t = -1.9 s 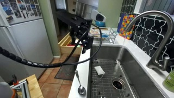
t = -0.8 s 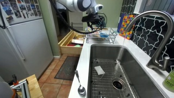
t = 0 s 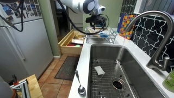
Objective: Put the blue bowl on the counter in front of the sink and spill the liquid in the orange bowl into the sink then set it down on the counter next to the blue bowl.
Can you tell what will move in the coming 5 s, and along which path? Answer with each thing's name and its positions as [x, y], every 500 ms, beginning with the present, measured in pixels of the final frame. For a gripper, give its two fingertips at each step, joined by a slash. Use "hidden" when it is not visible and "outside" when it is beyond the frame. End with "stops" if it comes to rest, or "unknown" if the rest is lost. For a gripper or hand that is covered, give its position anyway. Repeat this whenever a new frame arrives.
blue bowl: [104, 35] [104, 35] [104, 35] [104, 35] [104, 35] [104, 35] [105, 34] [104, 32] [101, 27] [98, 24] [97, 27]
small orange bowl: hidden hidden hidden hidden hidden hidden [105, 34] [104, 31] [102, 29] hidden hidden
gripper: [103, 29]/[95, 30] [102, 30]/[95, 30] [104, 31]/[97, 30] [105, 32]/[98, 32] [104, 34]/[99, 34] [102, 35]/[101, 34] [102, 33]/[101, 33] [101, 31]/[100, 31] [97, 25]/[97, 25] [94, 22]/[94, 22] [92, 23]/[92, 23]

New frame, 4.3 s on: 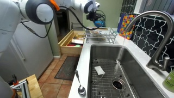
blue bowl: [99, 24] [97, 26] [95, 28] [94, 30] [93, 31] [89, 36] [86, 43] [86, 49] [86, 50] stops
small orange bowl: hidden hidden hidden hidden hidden hidden [87, 43] [87, 48] [87, 50] stops
gripper: [95, 23]/[94, 23] [93, 22]/[92, 22] [91, 25]/[90, 25] [89, 28]/[89, 28] [89, 28]/[89, 28] [83, 34]/[83, 34] [82, 42]/[81, 42] [81, 46]/[81, 46] [83, 47]/[80, 47] [87, 45]/[80, 45] [88, 47]/[81, 46]

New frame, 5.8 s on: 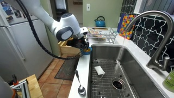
small orange bowl: [87, 50] [89, 51] [88, 50] [88, 48] [87, 45] [87, 43] [96, 41] [100, 41] [101, 39] [102, 36] hidden
gripper: [87, 49]/[83, 48] [86, 49]/[86, 49] [86, 48]/[85, 48] [85, 45]/[85, 45] [83, 42]/[83, 42] [84, 40]/[84, 40] [93, 37]/[93, 37] [99, 36]/[99, 36] [101, 35]/[101, 35] [104, 32]/[104, 31] [109, 25]/[109, 25]

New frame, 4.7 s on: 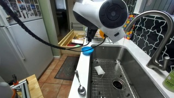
small orange bowl: [103, 33] hidden hidden hidden [98, 34] [91, 40] [83, 50] [77, 57] [78, 59] [79, 59] [78, 57]
gripper: [107, 29]/[107, 29] [110, 23]/[110, 23] [109, 21]/[109, 21] [107, 23]/[107, 23] [101, 29]/[101, 29] [93, 36]/[93, 36] [82, 46]/[82, 45] [78, 53]/[77, 53] [78, 54]/[78, 54] [79, 53]/[79, 53] [80, 53]/[80, 53]

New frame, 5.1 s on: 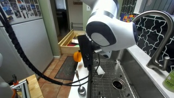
small orange bowl: [78, 57] [80, 57] [83, 57] [86, 57] [87, 53] [87, 50] [87, 48] [86, 47] [84, 45] [83, 44] [84, 47]
metal spoon: [80, 84] [80, 84] [80, 85] [79, 86] [79, 87] stops
gripper: [79, 52]/[79, 52] [83, 53]/[83, 53] [87, 56]/[88, 56] [90, 55]/[90, 55] [91, 51]/[91, 51] [92, 49]/[92, 48] [90, 47]/[91, 46] [90, 45]/[90, 45] [90, 43]/[90, 42] [87, 42]/[87, 42] [90, 45]/[90, 45]

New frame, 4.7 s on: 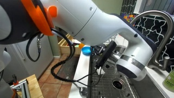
small orange bowl: [82, 45] [85, 49] [87, 52] [87, 55] [87, 58] [88, 61] stops
gripper: [88, 43]/[88, 43] [90, 47]/[91, 47] [91, 51]/[92, 51] [91, 54]/[91, 54] [91, 57]/[91, 56] [91, 58]/[91, 57] [90, 60]/[92, 58] [89, 60]/[91, 57] [89, 60]/[90, 56] [89, 60]/[90, 55] [89, 61]/[91, 53]

